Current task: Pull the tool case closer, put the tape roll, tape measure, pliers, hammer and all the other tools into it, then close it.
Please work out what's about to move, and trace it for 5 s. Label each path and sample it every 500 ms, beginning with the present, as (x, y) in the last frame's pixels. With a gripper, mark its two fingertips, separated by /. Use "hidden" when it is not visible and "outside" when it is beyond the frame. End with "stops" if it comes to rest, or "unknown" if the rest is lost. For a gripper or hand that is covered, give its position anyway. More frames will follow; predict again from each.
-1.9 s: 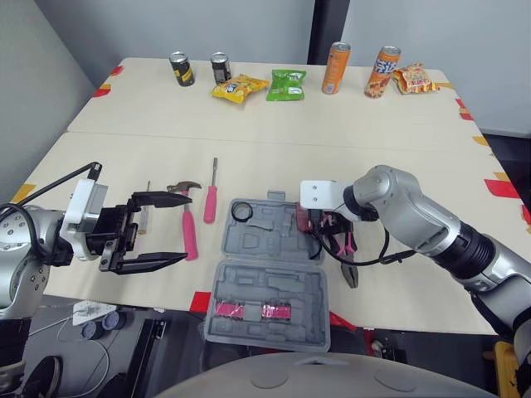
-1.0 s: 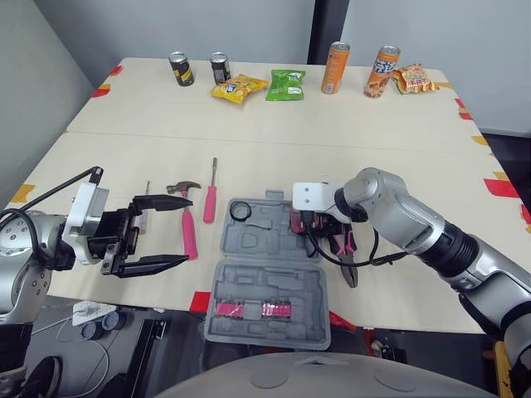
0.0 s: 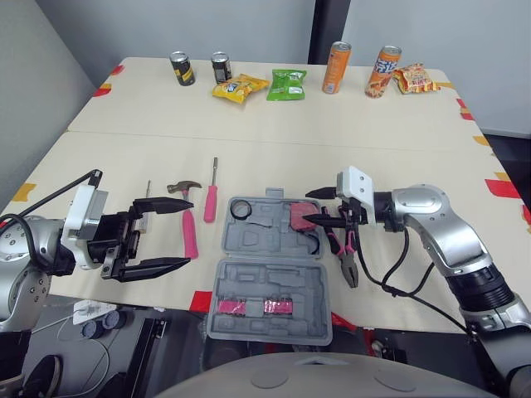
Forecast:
left gripper: (194, 205)/(191, 260) (192, 205)/(190, 260) (192, 205)/(190, 260) (145, 211)/(155, 248) (97, 217)/(120, 237) (65, 239)/(96, 247) (74, 245)/(104, 256) (140, 222)/(156, 258) (194, 222)/(192, 280) (203, 231)/(191, 295) (204, 231)/(190, 296)
right gripper: (305, 195)/(302, 217) (305, 199)/(303, 211) (305, 207)/(304, 219) (355, 215)/(350, 225) (406, 223)/(397, 232) (459, 249)/(438, 259) (469, 261)/(440, 276) (411, 251)/(385, 275) (379, 271)/(350, 296) (378, 279)/(348, 301) (369, 269)/(339, 291)

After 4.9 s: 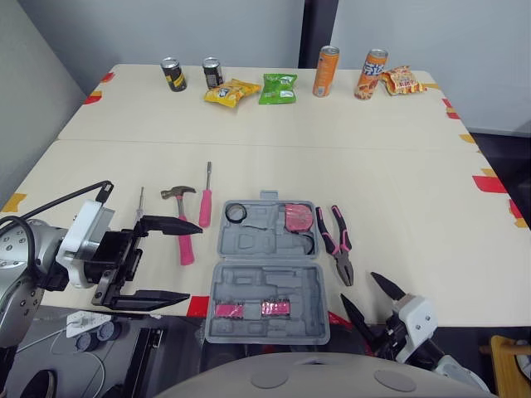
pink tape measure: (299, 218) (299, 218) (299, 218) (296, 218) (286, 218) (286, 218) (287, 218) (289, 217) (287, 217) (283, 216) (282, 216)
pink and black pliers: (338, 245) (338, 245) (338, 245) (340, 243) (341, 235) (342, 223) (307, 230) (262, 242) (254, 241) (247, 243) (247, 244)
black tape roll: (236, 213) (236, 213) (236, 213) (233, 215) (222, 221) (222, 221) (223, 220) (225, 219) (222, 219) stops
left gripper: (203, 231)/(190, 296) (205, 231)/(191, 296) (204, 231)/(188, 298) (199, 234)/(180, 305) (196, 235)/(177, 305) (176, 224)/(168, 285) (164, 222)/(159, 279) (153, 222)/(151, 275) (150, 223)/(147, 276) stops
right gripper: (370, 272)/(340, 294) (363, 258)/(334, 279) (359, 249)/(331, 266) (356, 248)/(337, 258) (355, 242)/(344, 250) (361, 227)/(353, 239) (326, 225)/(321, 240) (280, 226)/(279, 244) (271, 227)/(269, 242) (265, 229)/(262, 243) (254, 216)/(254, 245)

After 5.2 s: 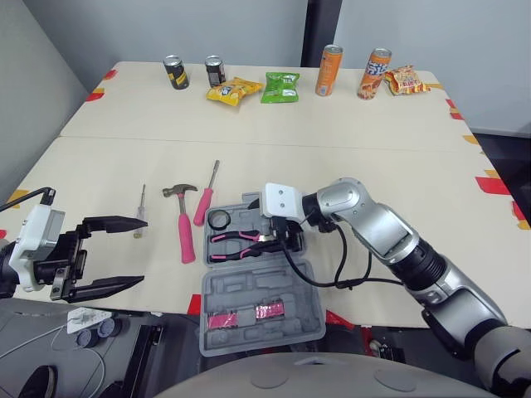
left gripper: (149, 224)/(145, 277) (150, 226)/(147, 279) (151, 230)/(149, 283) (136, 233)/(140, 280) (64, 227)/(88, 247) (24, 227)/(59, 231) (31, 236)/(66, 240) (93, 252)/(115, 255) (154, 268)/(163, 270) (194, 276)/(194, 279) (199, 274)/(199, 276)
right gripper: (247, 207)/(250, 246) (245, 231)/(246, 234) (244, 235)/(245, 238) (268, 235)/(267, 238) (380, 220)/(368, 224) (470, 224)/(446, 226) (527, 257)/(490, 251) (450, 256)/(427, 253) (372, 254)/(364, 255) (323, 254)/(323, 256) (315, 254)/(315, 256)

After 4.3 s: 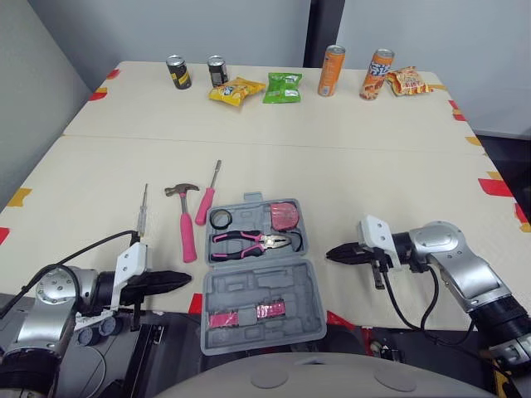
grey tool case: (261, 277) (260, 277) (259, 276) (259, 276) (265, 270) (272, 264) (276, 257) (280, 248) (283, 240) stops
pink tape measure: (285, 216) (284, 216) (283, 216) (282, 216) (292, 212) (302, 209) (308, 205) (311, 199) (313, 194) stops
pink and black pliers: (251, 244) (250, 244) (249, 244) (248, 245) (257, 238) (267, 231) (272, 225) (275, 218) (279, 210) stops
black tape roll: (221, 219) (220, 219) (220, 219) (219, 220) (230, 212) (240, 205) (247, 198) (252, 192) (255, 185) stops
pink-handled hammer: (186, 221) (185, 222) (185, 222) (184, 223) (186, 222) (188, 220) (191, 218) (195, 214) (198, 211) stops
left gripper: (192, 277)/(192, 279) (197, 275)/(197, 277) (202, 273)/(202, 275) (207, 270)/(207, 273) (218, 259)/(218, 262) (229, 248)/(229, 251) (235, 238)/(235, 241) (239, 229)/(239, 232) (243, 220)/(243, 223) stops
right gripper: (326, 254)/(326, 256) (318, 254)/(318, 256) (311, 254)/(311, 256) (303, 254)/(303, 256) (309, 252)/(309, 254) (315, 250)/(315, 252) (318, 245)/(318, 247) (321, 238)/(321, 240) (323, 231)/(323, 233) (322, 228)/(322, 231) (321, 226)/(321, 229)

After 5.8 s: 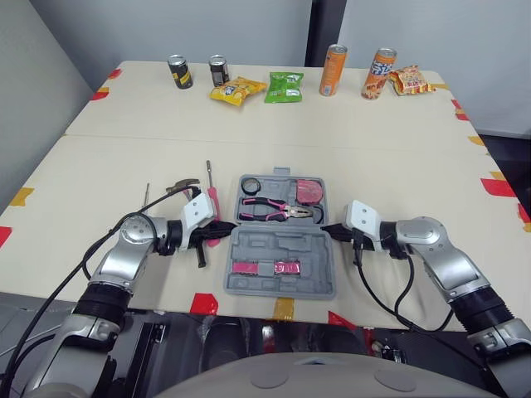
left gripper: (238, 225)/(238, 227) (186, 222)/(194, 226) (134, 219)/(149, 224) (82, 216)/(105, 223) (95, 214)/(123, 217) (108, 212)/(141, 211) (121, 209)/(158, 204) (132, 203)/(168, 199) (130, 210)/(163, 207) (133, 209)/(162, 206) (142, 206)/(147, 206)
right gripper: (320, 226)/(320, 229) (365, 227)/(360, 231) (410, 227)/(400, 233) (455, 227)/(441, 235) (431, 213)/(419, 231) (408, 198)/(397, 227) (384, 187)/(376, 226) (361, 187)/(362, 234) (354, 186)/(355, 234) stops

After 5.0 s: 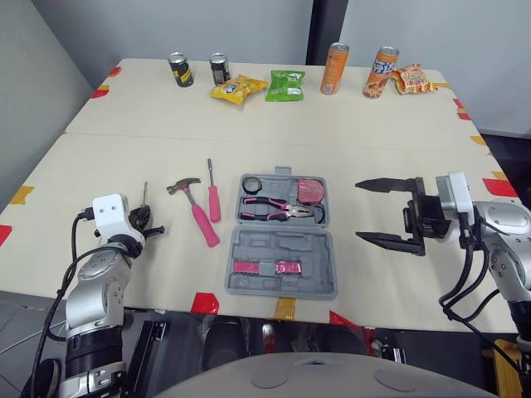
clear tester screwdriver: (143, 209) (140, 203) (207, 214) (241, 229) (267, 235) (270, 235) (277, 236) (280, 235) stops
left gripper: (142, 206)/(147, 206) (139, 203)/(144, 206) (202, 211)/(206, 218) (237, 224)/(239, 231) (262, 232)/(265, 238) (268, 232)/(269, 239) (275, 233)/(277, 240) (283, 226)/(281, 234) (290, 217)/(283, 227) (290, 216)/(283, 225) (284, 221)/(280, 228)
right gripper: (354, 185)/(355, 233) (354, 187)/(355, 235) (356, 190)/(357, 238) (363, 193)/(362, 240) (371, 199)/(370, 245) (373, 201)/(372, 247) (372, 200)/(370, 246) (371, 199)/(369, 246) (370, 198)/(368, 245) (372, 199)/(369, 245) (376, 201)/(372, 246)

